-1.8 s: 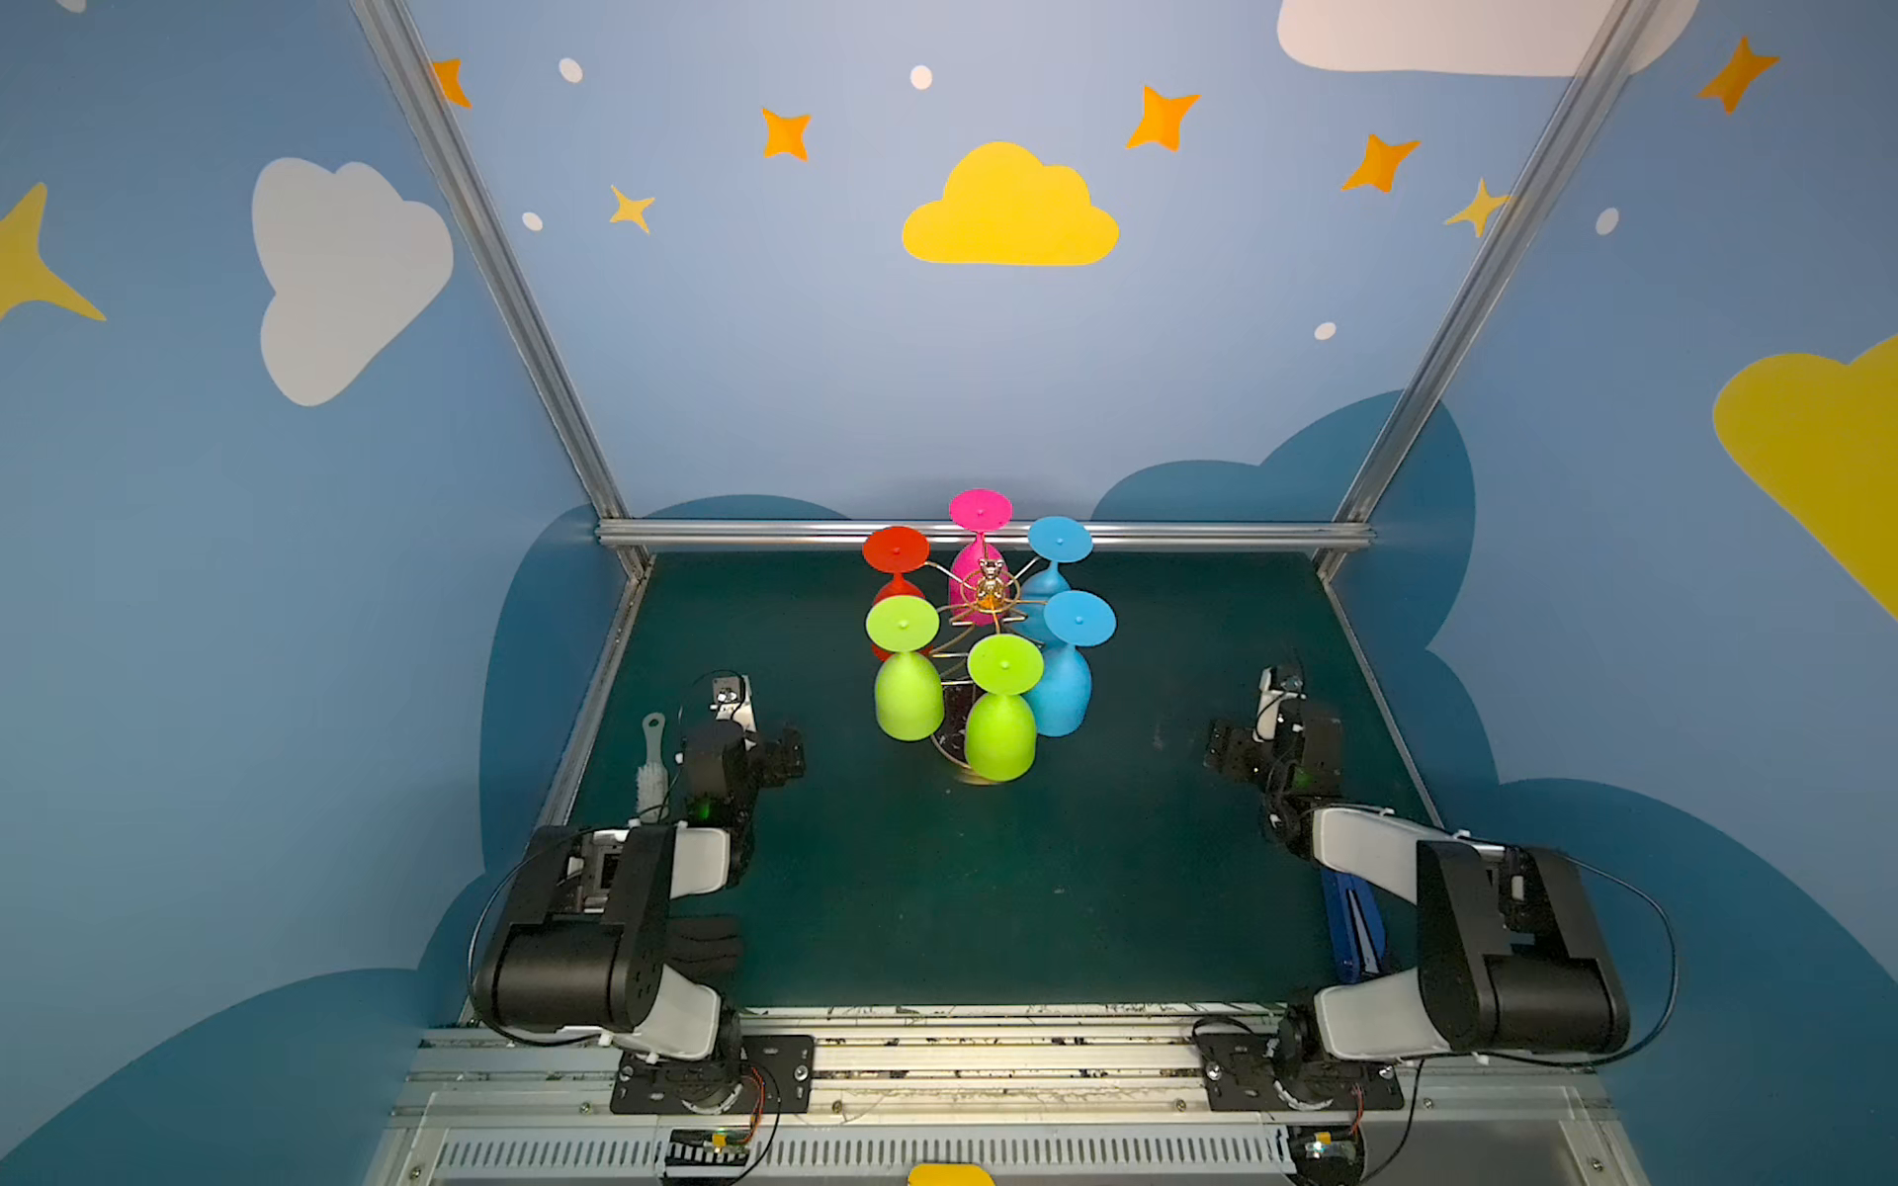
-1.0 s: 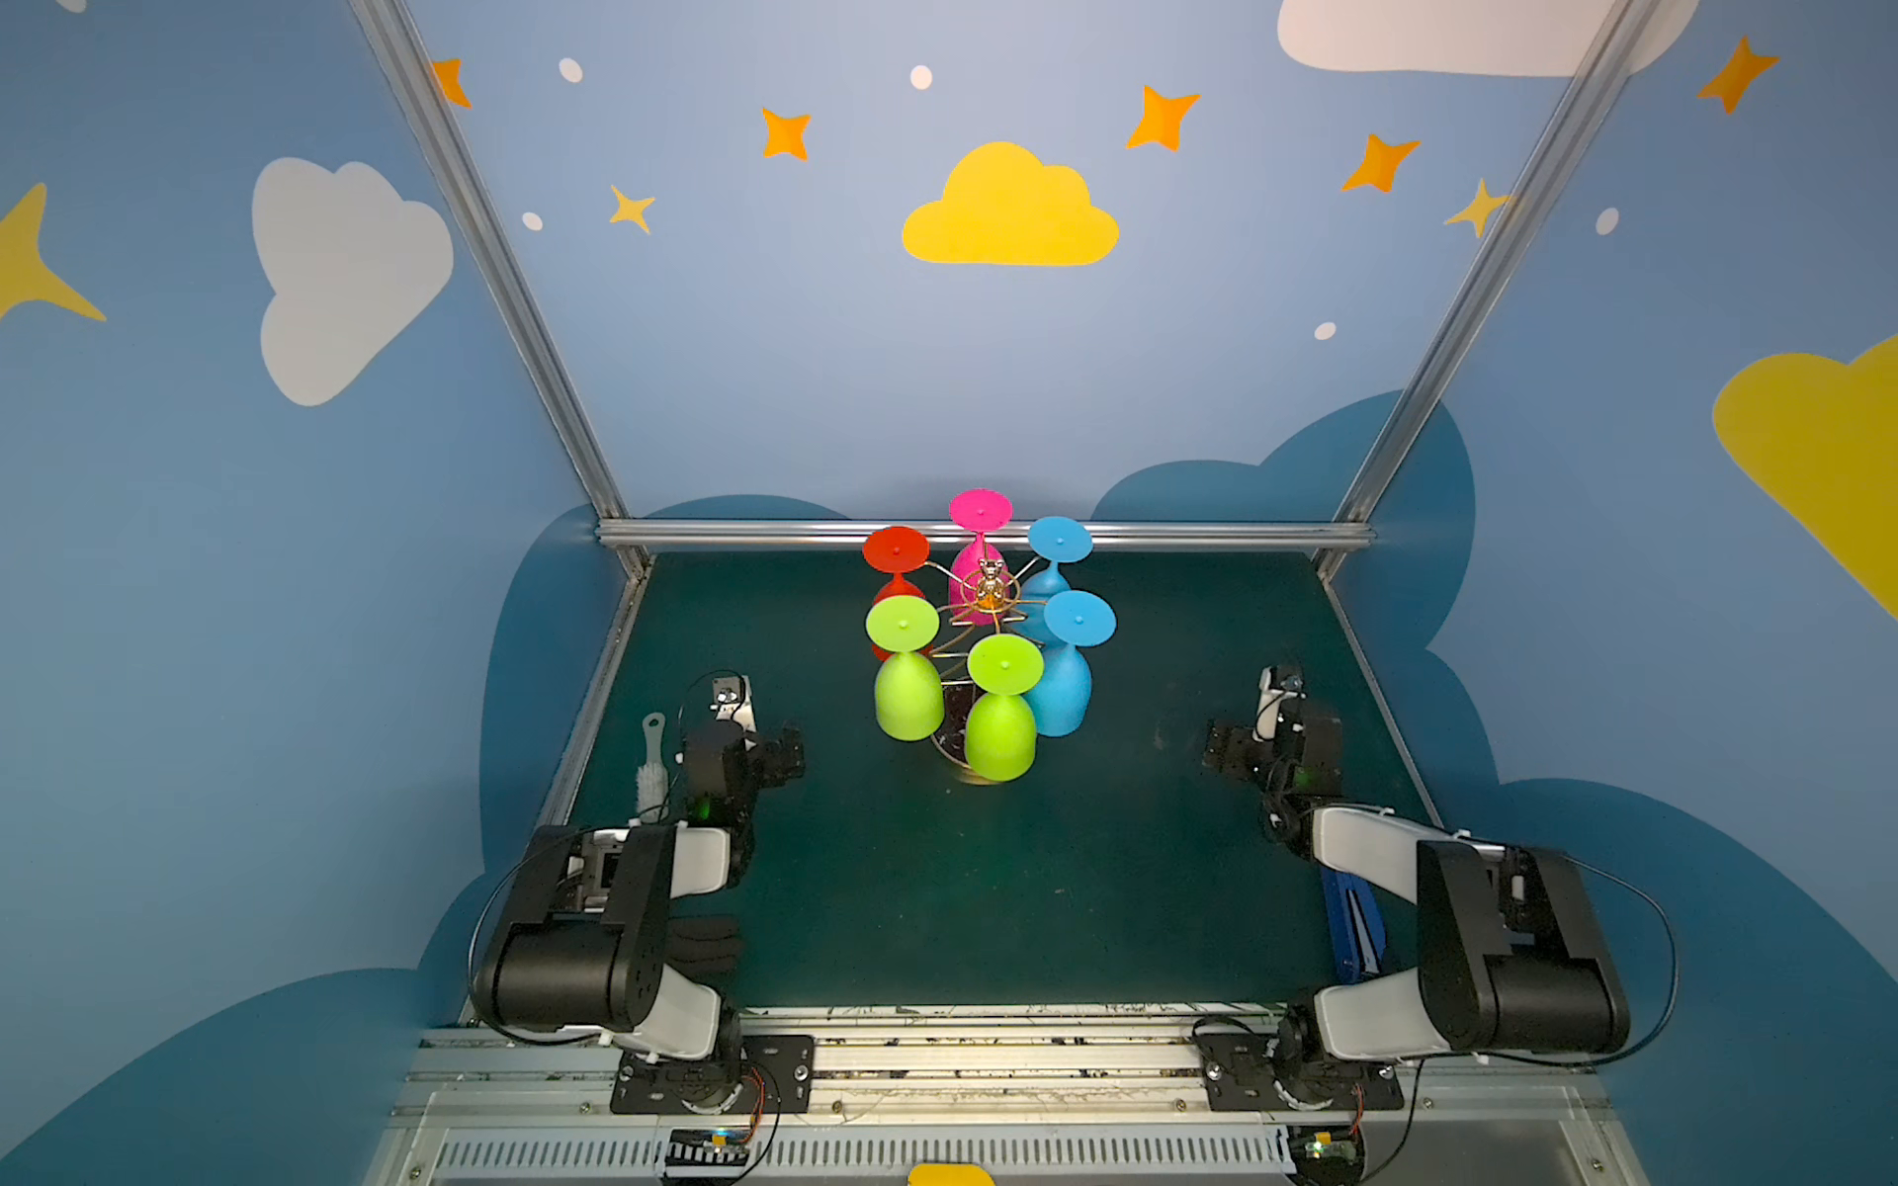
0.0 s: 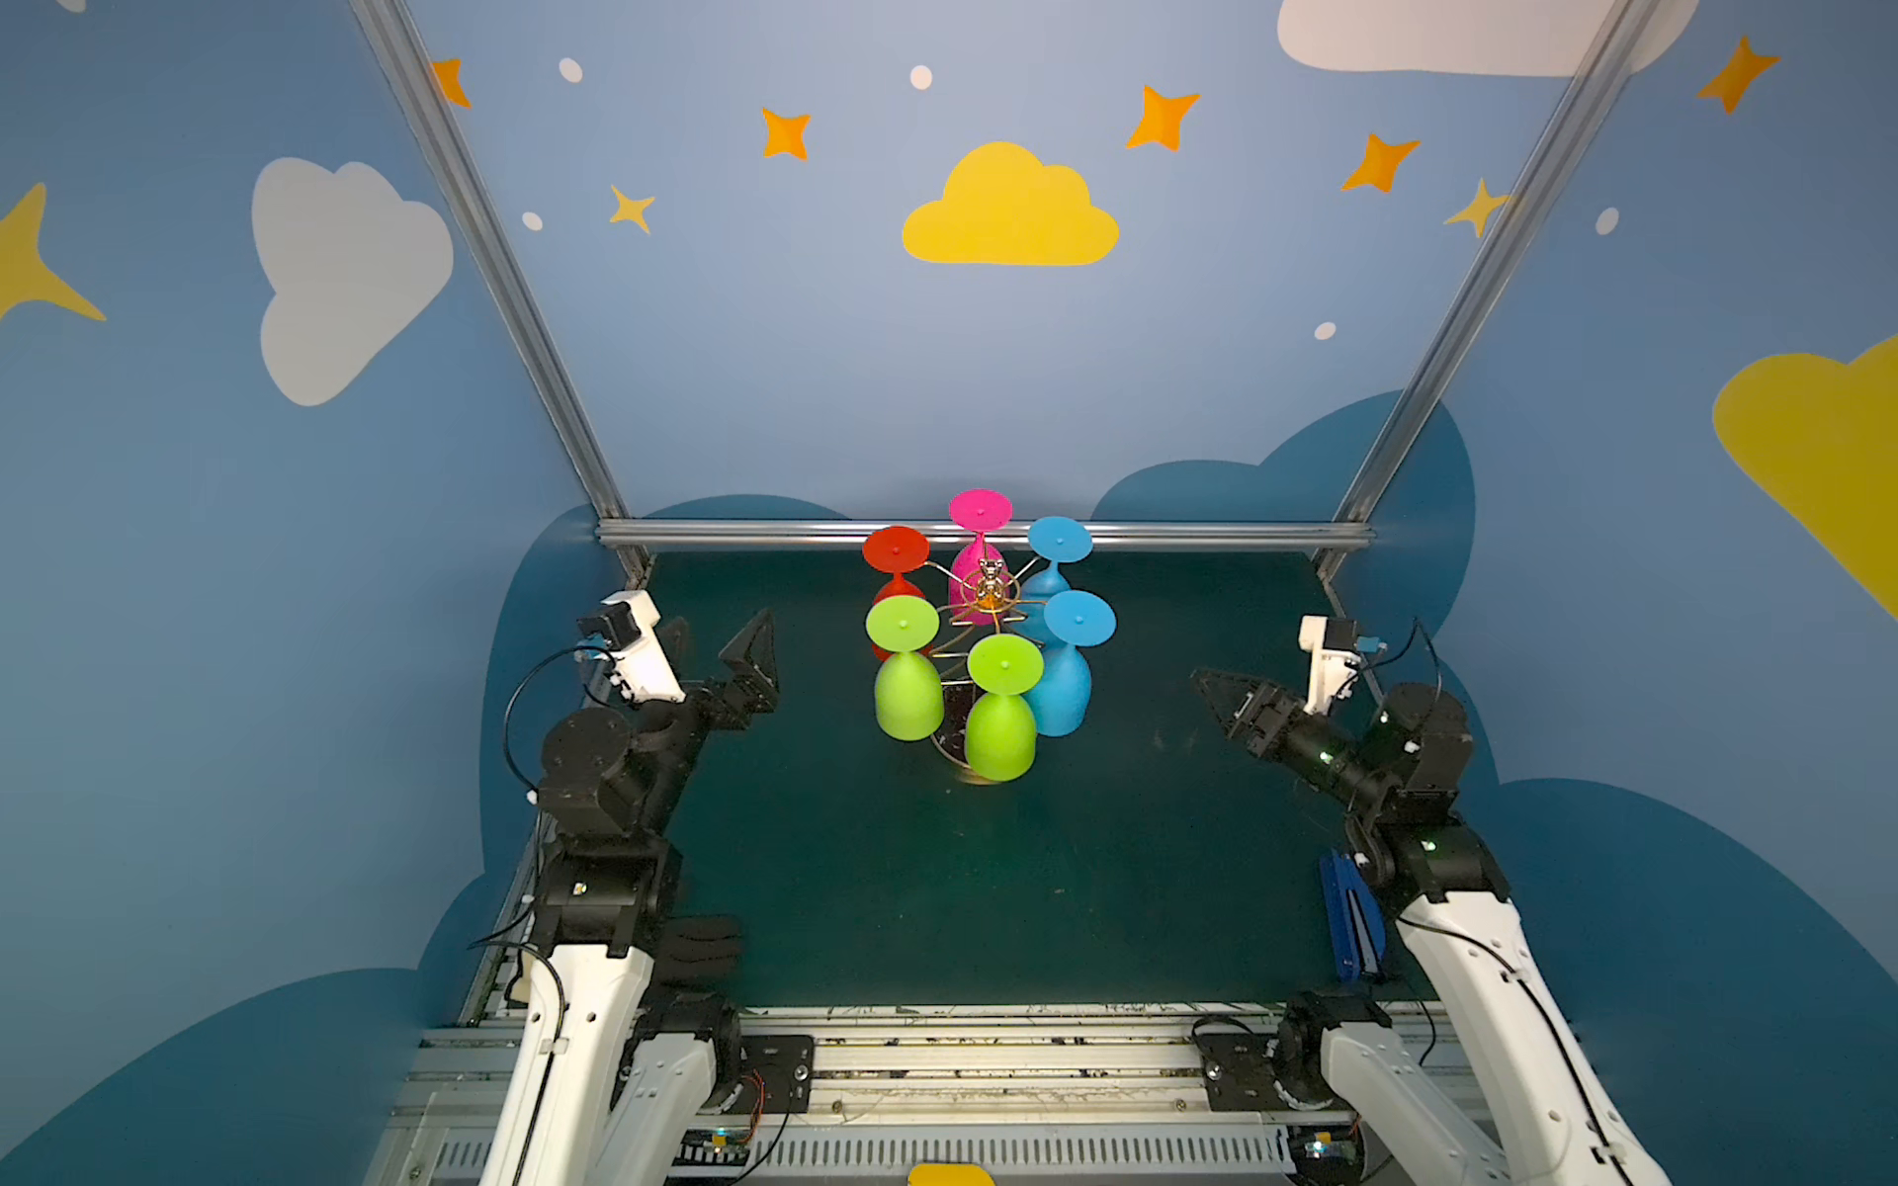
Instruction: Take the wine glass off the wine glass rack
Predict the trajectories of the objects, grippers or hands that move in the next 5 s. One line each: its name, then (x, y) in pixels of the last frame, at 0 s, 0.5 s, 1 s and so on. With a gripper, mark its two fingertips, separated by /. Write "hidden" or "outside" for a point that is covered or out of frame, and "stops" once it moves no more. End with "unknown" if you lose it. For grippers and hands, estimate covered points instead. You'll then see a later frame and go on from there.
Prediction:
blue plastic wine glass: (1065, 664) (1065, 664) (1065, 663) (1066, 661) (1068, 661) (1075, 654) (1084, 640) (1079, 629) (1071, 617) (1062, 611) (1056, 626)
left gripper: (768, 608)/(679, 617) (781, 632)/(696, 633) (789, 646)/(706, 643) stops
right gripper: (1192, 673)/(1237, 667) (1129, 640)/(1155, 637) (1089, 618)/(1101, 621) (1087, 616)/(1094, 621) (1093, 614)/(1099, 620) (1103, 613)/(1109, 618) (1106, 607)/(1112, 613) (1104, 596)/(1110, 602) (1091, 584)/(1097, 590) (1074, 578)/(1079, 584) (1065, 590)/(1071, 596)

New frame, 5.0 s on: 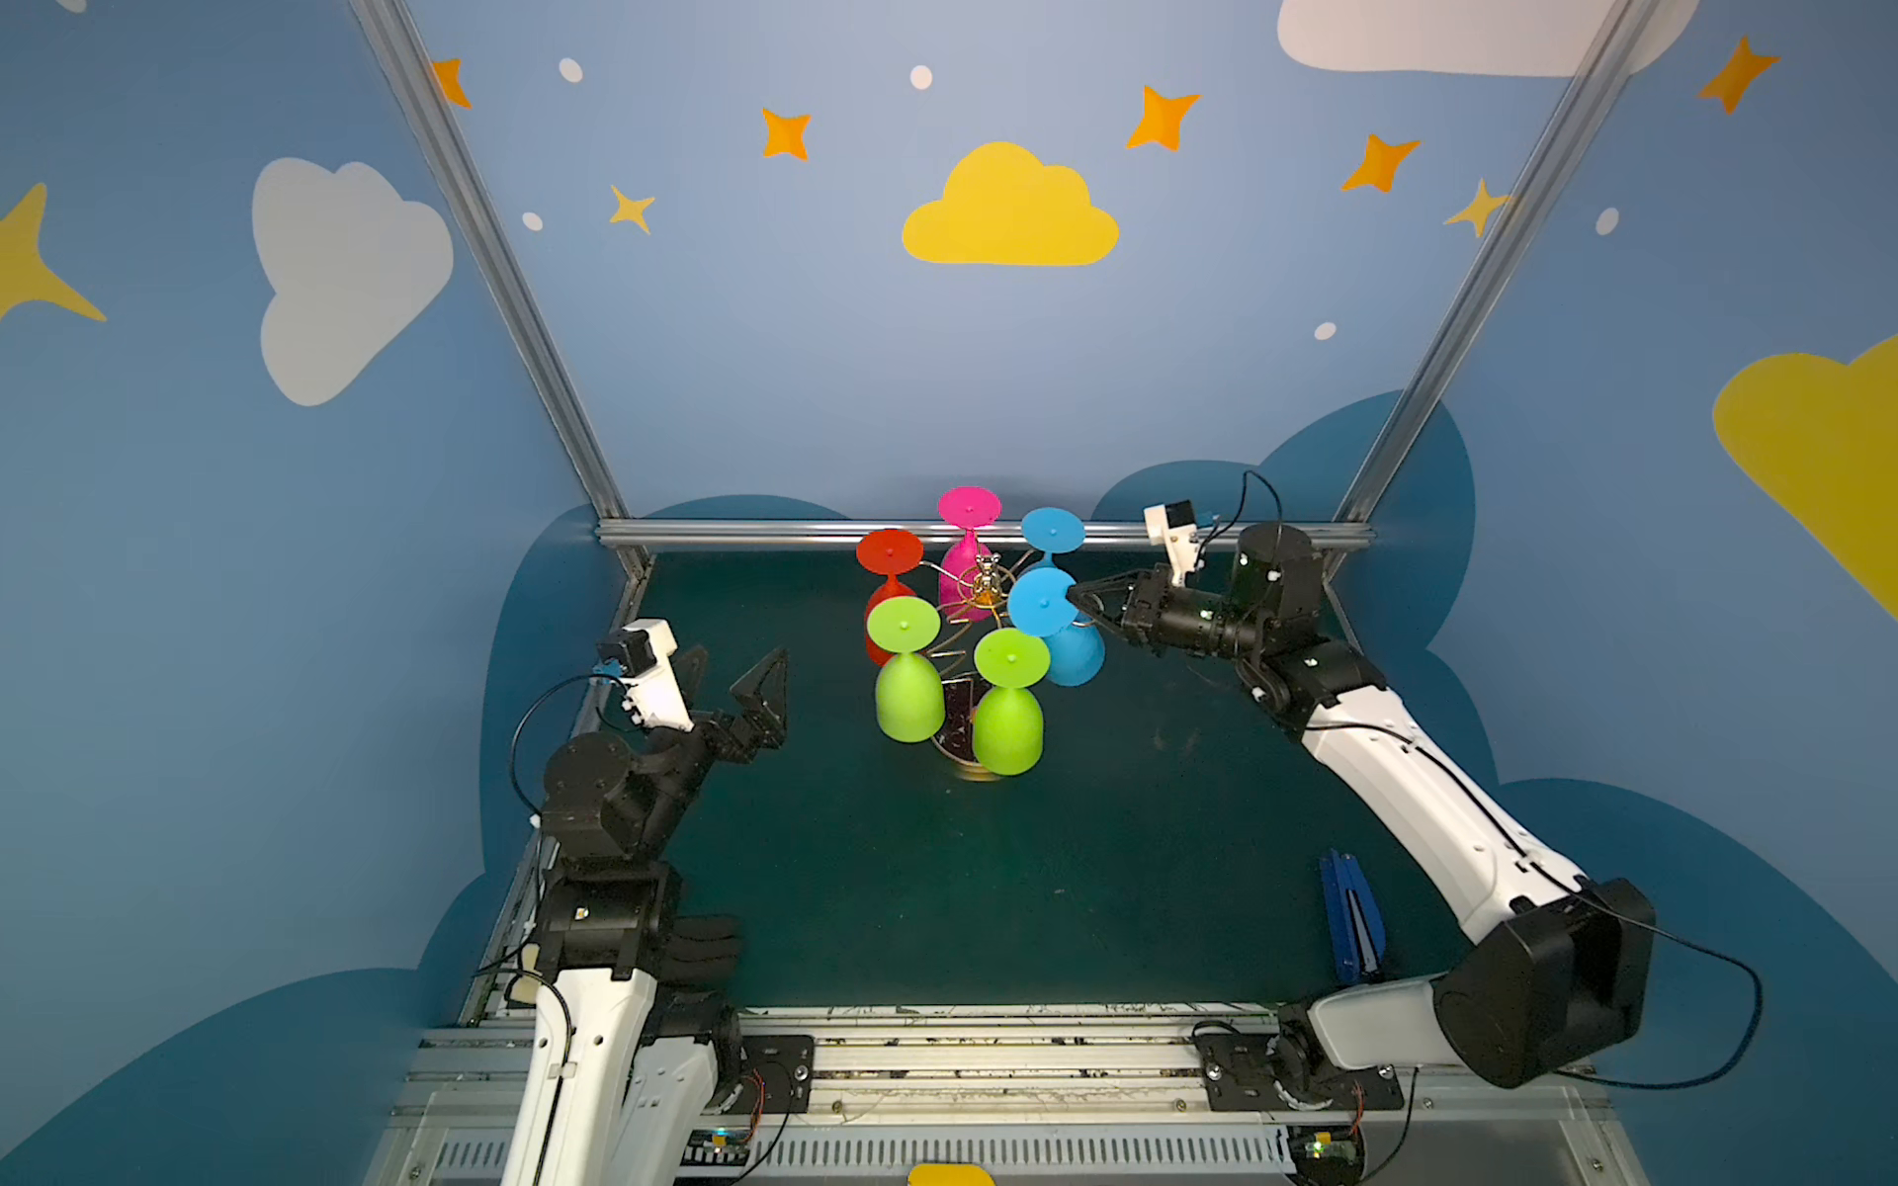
blue plastic wine glass: (1056, 626) (1068, 640) (1129, 665) (1182, 638) (1136, 596) (1067, 601) (1047, 589) (1039, 562) stops
left gripper: (789, 646)/(706, 643) (789, 646)/(706, 643) (806, 637)/(736, 629) (867, 623)/(828, 605) (991, 628)/(978, 600) (1043, 632)/(1032, 611) (1044, 612)/(1038, 606) (1033, 561)/(1027, 558) stops
right gripper: (1065, 590)/(1071, 596) (1082, 611)/(1088, 617) (1140, 644)/(1146, 650) (1198, 634)/(1204, 640) (1163, 603)/(1169, 607) (1097, 605)/(1103, 608) (1071, 605)/(1077, 605) (1107, 663)/(1162, 588) (1057, 653)/(1113, 557) (1019, 625)/(1075, 532) (1009, 617)/(1063, 530)

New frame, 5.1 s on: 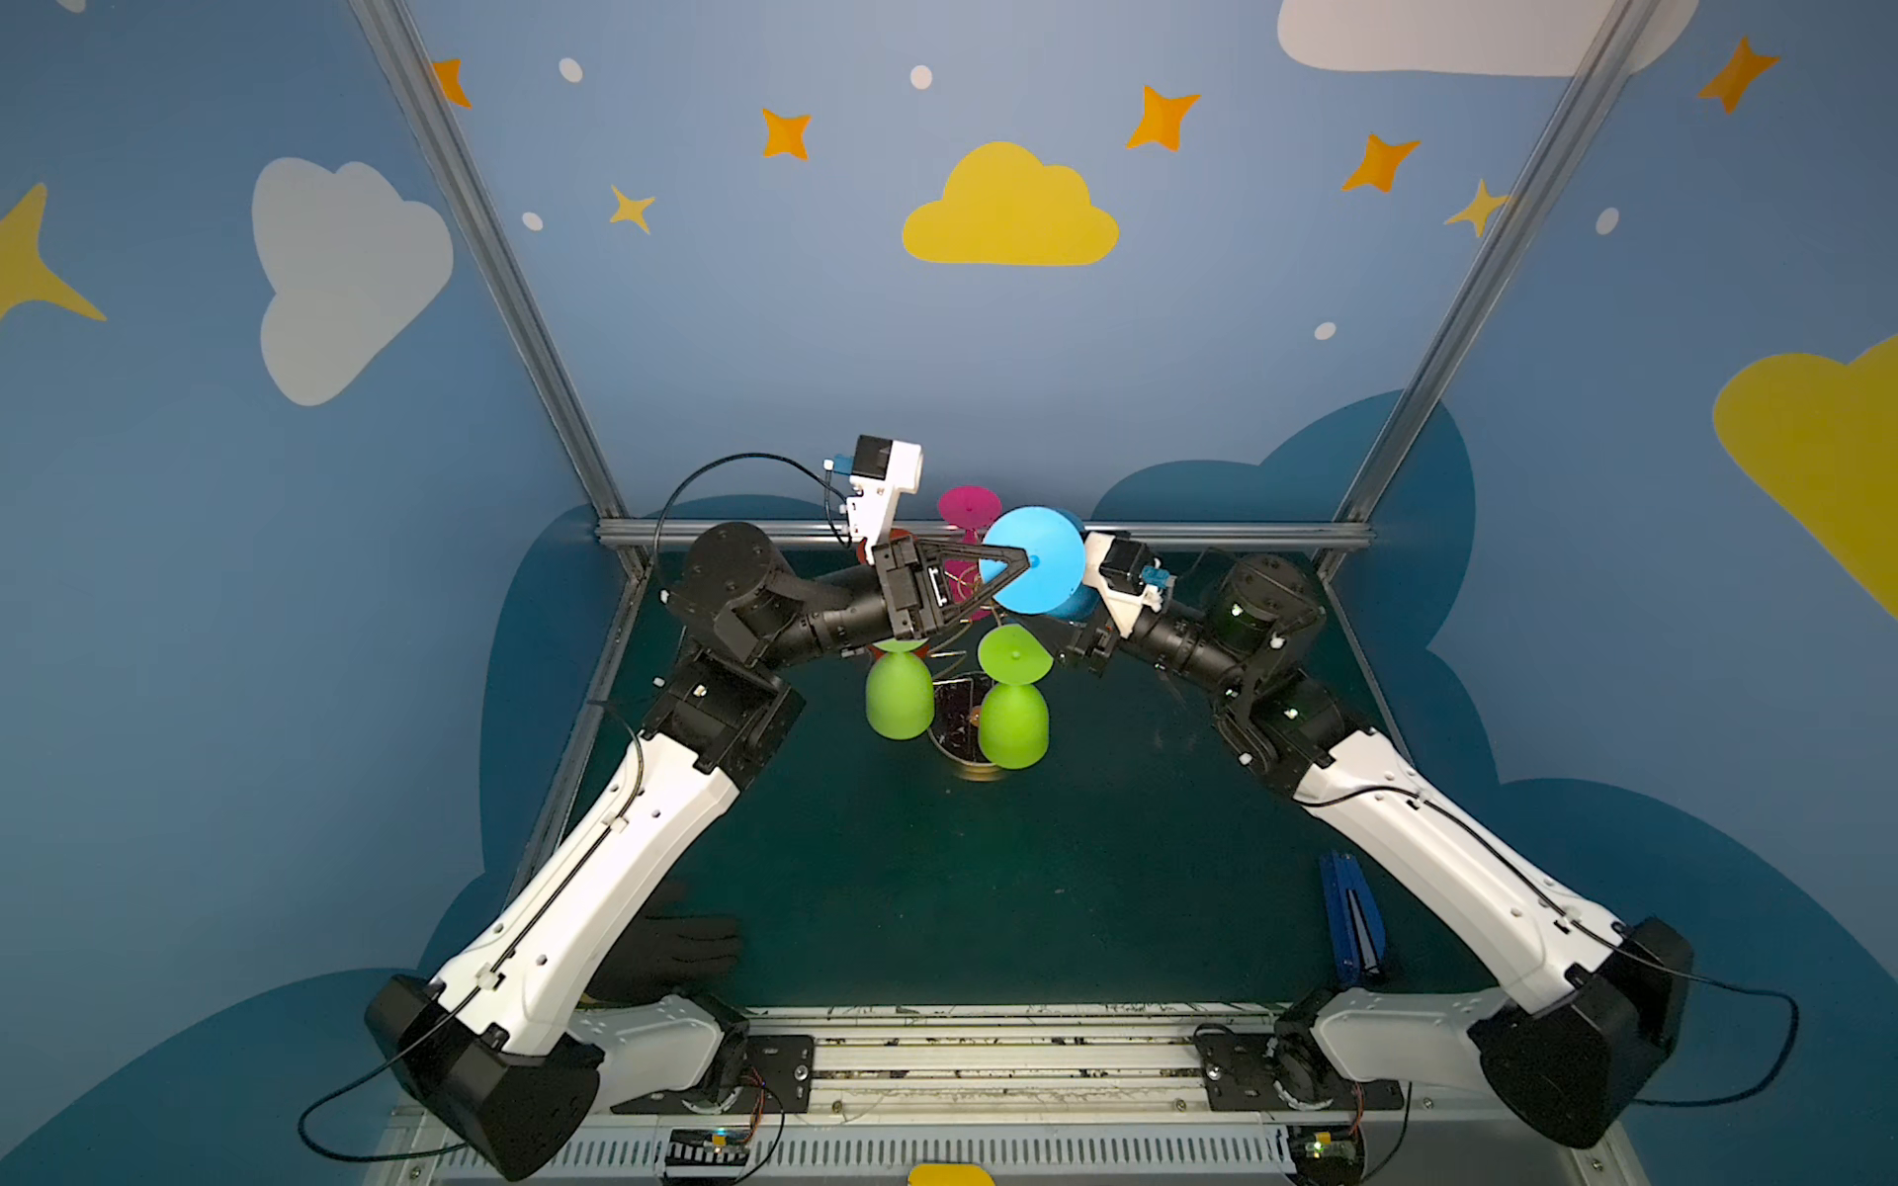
blue plastic wine glass: (1035, 560) (1091, 541) (1116, 574) (1088, 600) (1068, 621) (1061, 629) (1060, 632) (1064, 634) (1065, 637) (1062, 635) (1108, 649)
left gripper: (1029, 557)/(1023, 554) (1021, 566)/(1037, 549) (1008, 598)/(996, 544) (1029, 600)/(997, 538) (1035, 589)/(1006, 549) (1028, 579)/(1024, 551) (1012, 572)/(1018, 553) (979, 570)/(968, 559) (968, 574)/(953, 565) (964, 575)/(950, 566) (917, 590)/(879, 584)
right gripper: (1008, 617)/(1062, 531) (1050, 603)/(1123, 542) (1082, 634)/(1151, 596) (1062, 659)/(1128, 629) (1039, 681)/(1107, 646) (1033, 687)/(1103, 651) (1051, 683)/(1119, 641) (1109, 670)/(1165, 608) (1150, 648)/(1191, 609) (1131, 655)/(1153, 627) (1166, 671)/(1181, 647)

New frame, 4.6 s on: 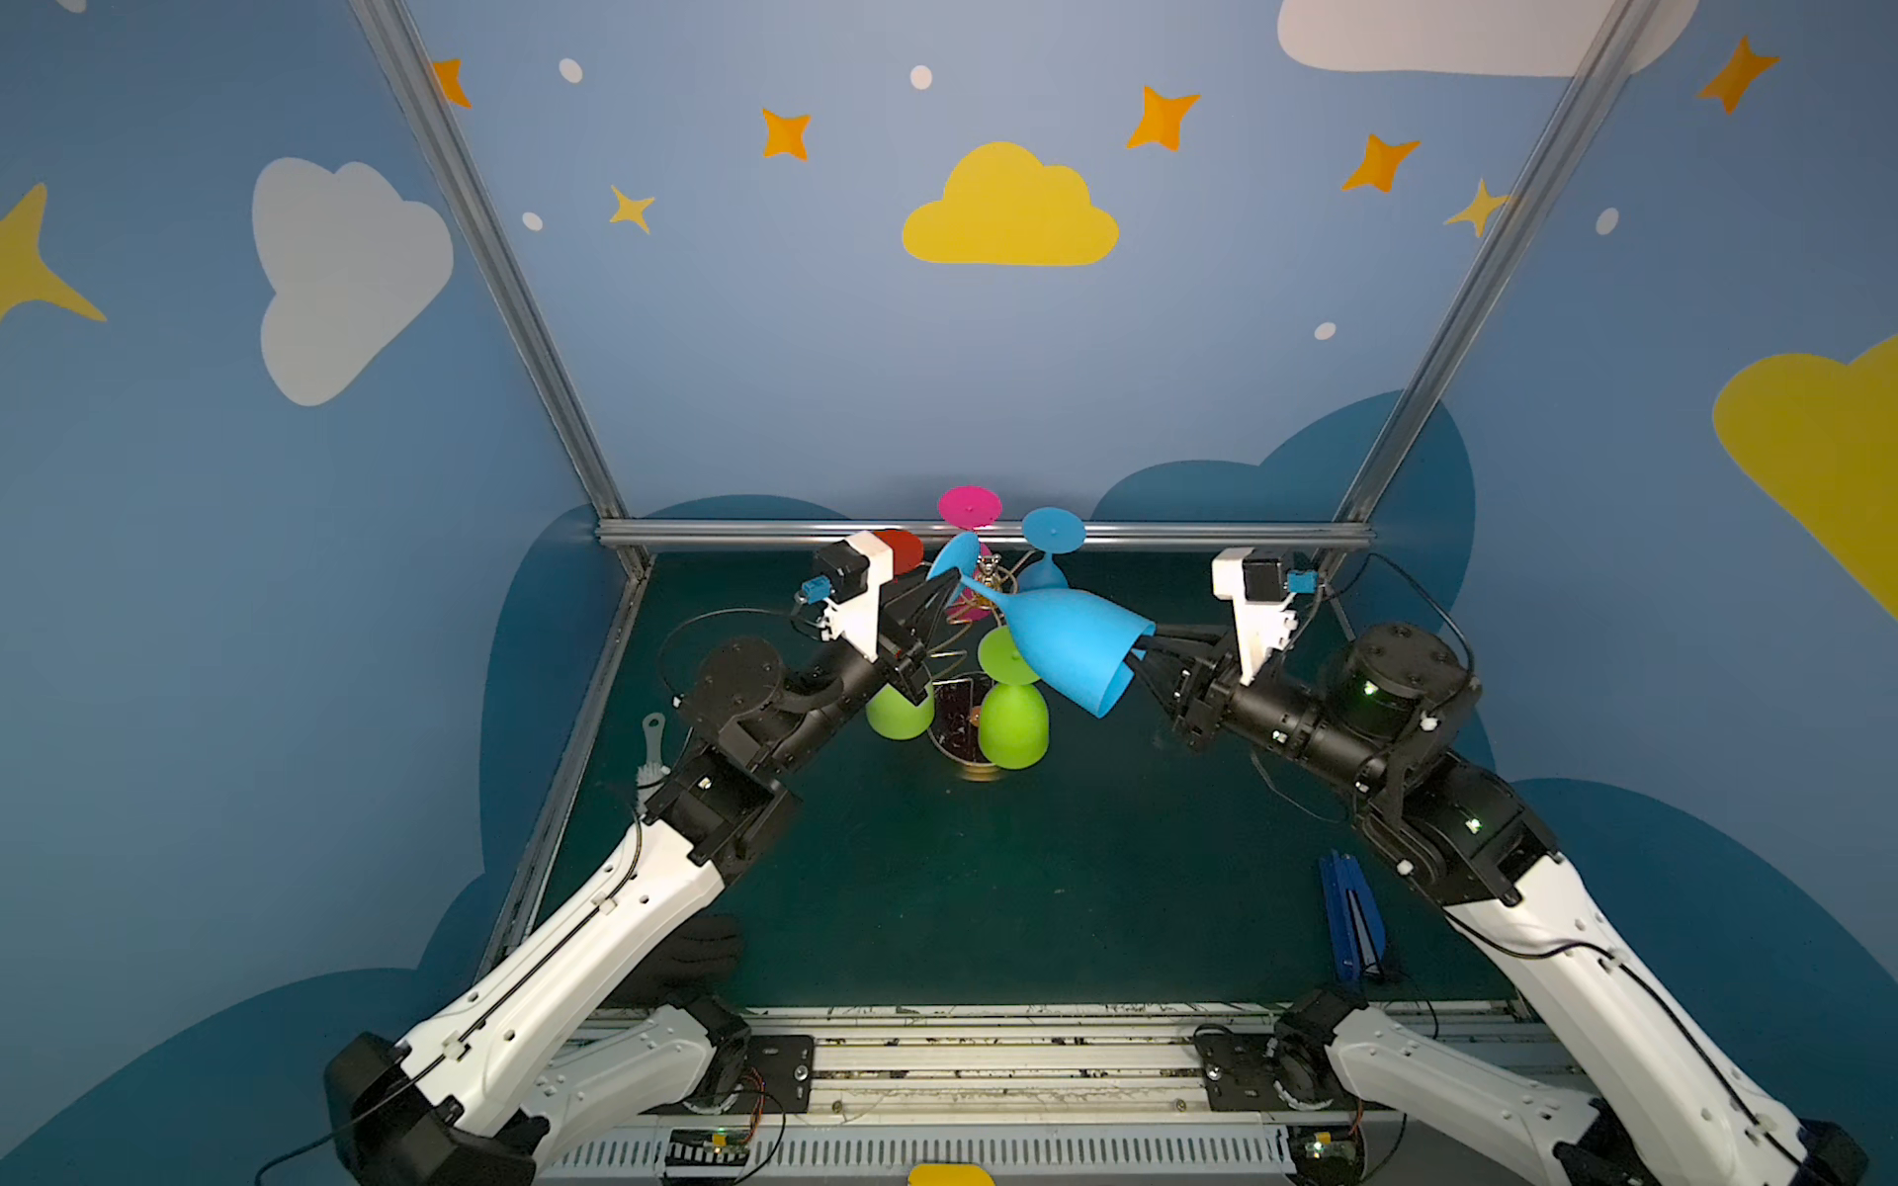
blue plastic wine glass: (1062, 635) (1119, 652) (1176, 670) (1234, 688) (1196, 656) (1169, 612) (1154, 592) (1142, 617) (1139, 625) (1139, 616) (1145, 611)
left gripper: (964, 575)/(949, 566) (905, 594)/(861, 588) (847, 613)/(773, 610) (789, 632)/(685, 632) (776, 627)/(670, 629) (769, 626)/(662, 629) stops
right gripper: (1124, 658)/(1142, 632) (1176, 674)/(1190, 651) (1229, 690)/(1239, 671) (1281, 706)/(1287, 691) (1228, 655)/(1232, 636) (1191, 603)/(1194, 583) (1170, 581)/(1175, 560) (1156, 602)/(1159, 582) (1151, 608)/(1157, 587) (1155, 603)/(1158, 578) (1175, 582)/(1183, 553)

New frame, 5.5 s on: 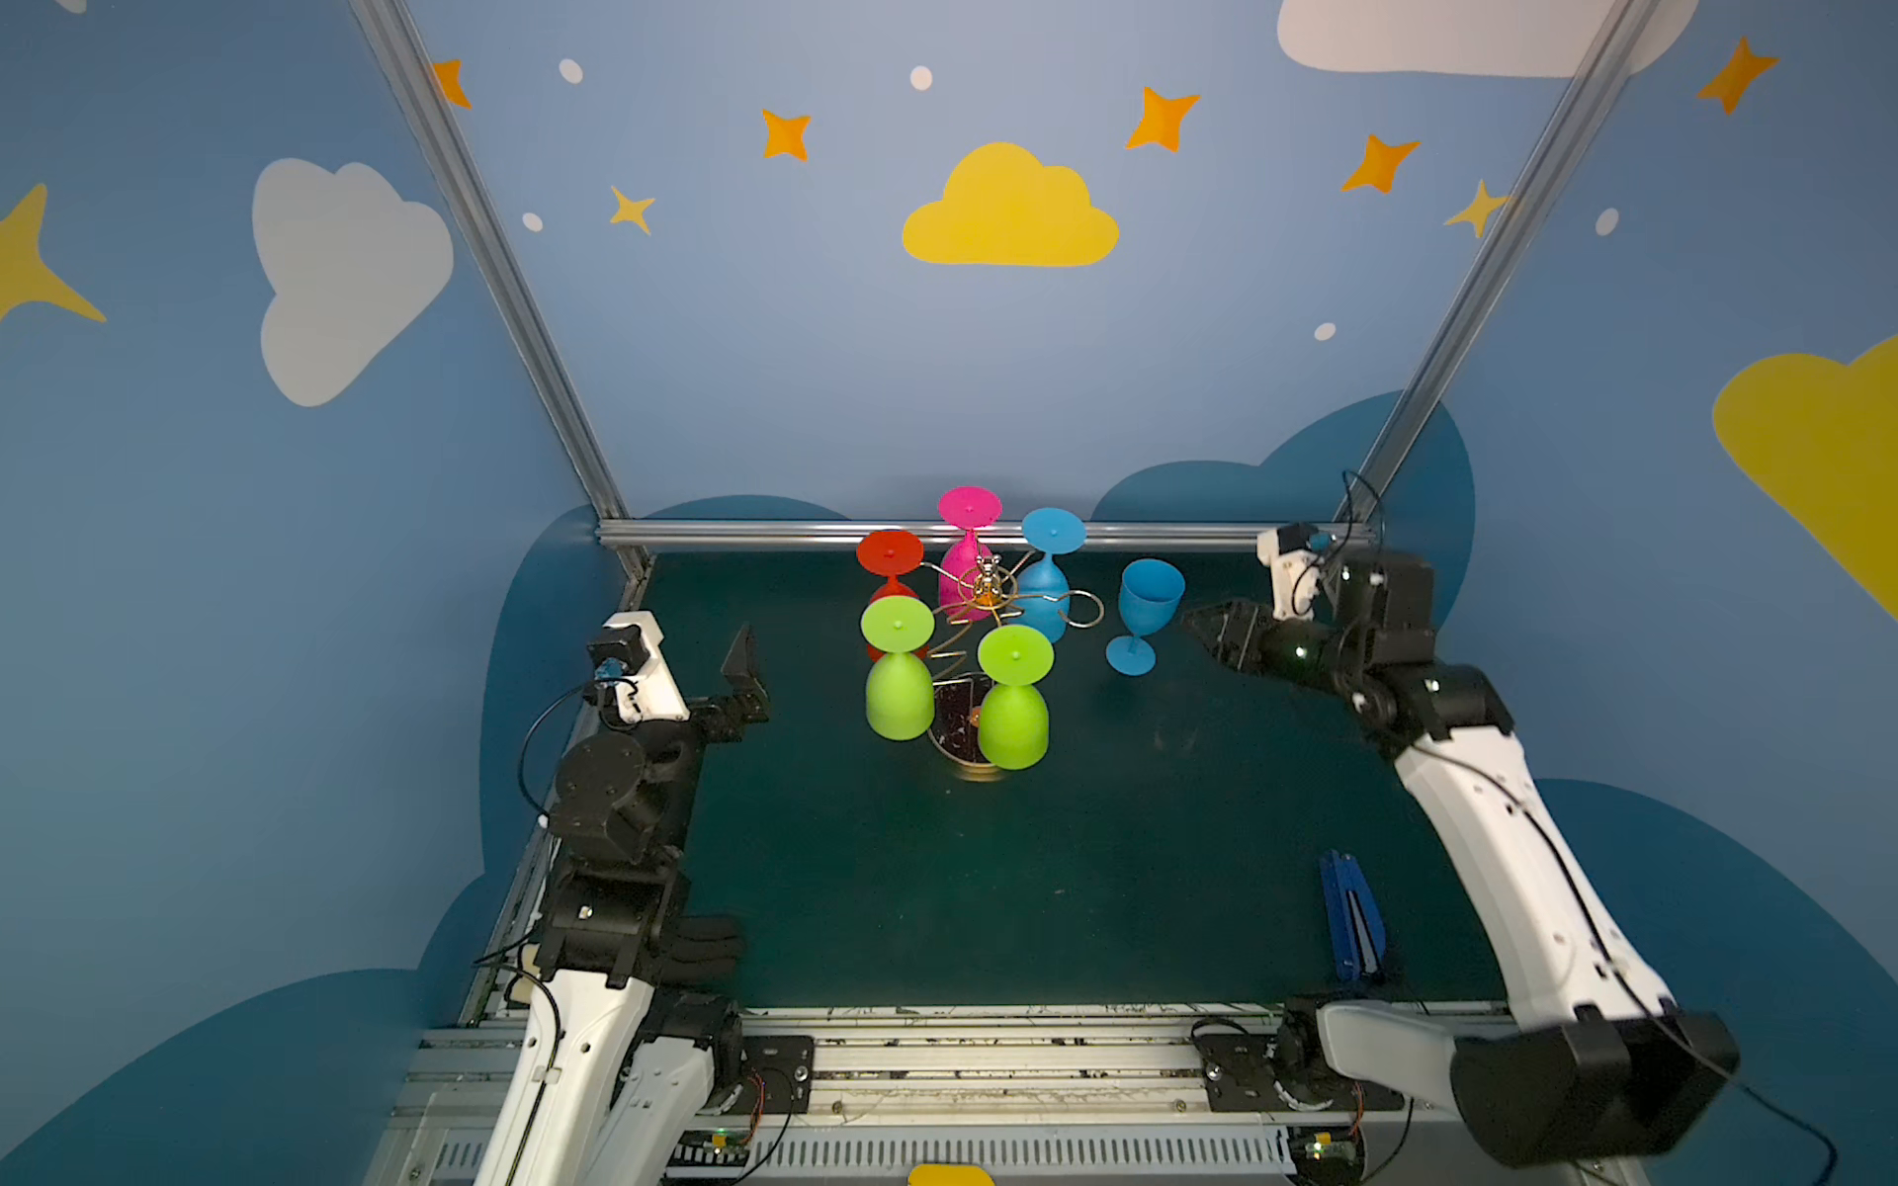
green plastic wine glass: (1014, 700) (1014, 700) (1014, 700) (1014, 700) (1008, 694) (1008, 680) (1008, 668) (1004, 658) (998, 648) (988, 652) (979, 659)
right gripper: (1180, 617)/(1213, 608) (1124, 654)/(1152, 646) (1068, 691)/(1091, 685) (1041, 658)/(1062, 655) (1029, 655)/(1038, 658) (1027, 651)/(1033, 656) (1028, 641)/(1034, 647) (1025, 630)/(1031, 635) (1019, 619)/(1025, 625) (1009, 621)/(1015, 627) (999, 627)/(1005, 633)

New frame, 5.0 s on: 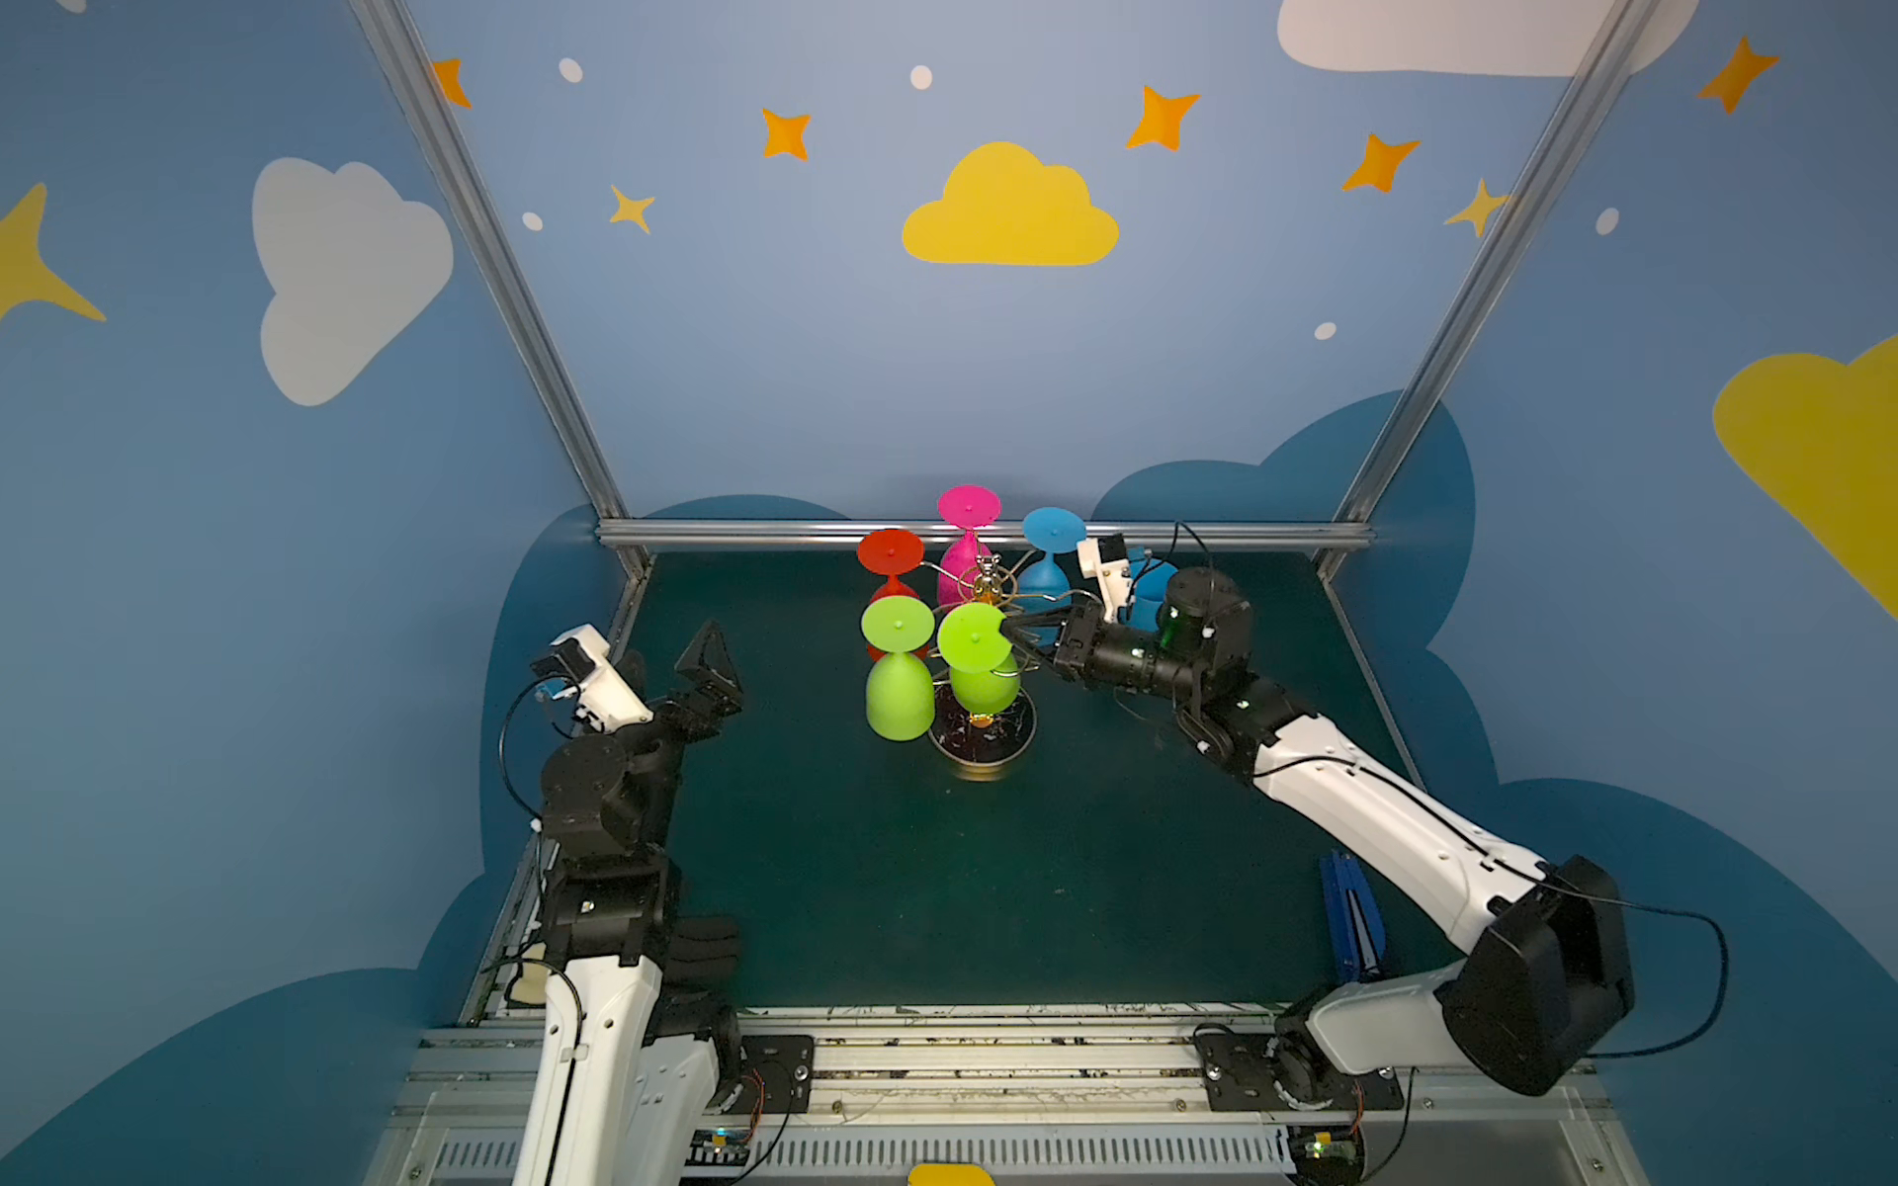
green plastic wine glass: (979, 658) (981, 676) (997, 697) (1036, 715) (1102, 688) (1116, 668) (1083, 653) (1053, 643) (1045, 642) (1036, 637) (1026, 620)
left gripper: (712, 620)/(617, 637) (712, 620)/(617, 637) (712, 620)/(617, 637) (730, 621)/(644, 634) (823, 628)/(777, 614) (912, 642)/(887, 612) (998, 663)/(976, 626) (1056, 673)/(1035, 637) (1053, 654)/(1038, 634) (1047, 633)/(1039, 627) (1035, 611)/(1029, 605)
right gripper: (999, 626)/(1005, 632) (1001, 644)/(1007, 650) (1015, 667)/(1021, 673) (1055, 691)/(1061, 696) (1126, 675)/(1132, 678) (1143, 660)/(1149, 663) (1112, 646)/(1118, 649) (1079, 637)/(1085, 640) (1094, 650)/(1111, 631) (1105, 668)/(1135, 624) (1097, 700)/(1148, 629)

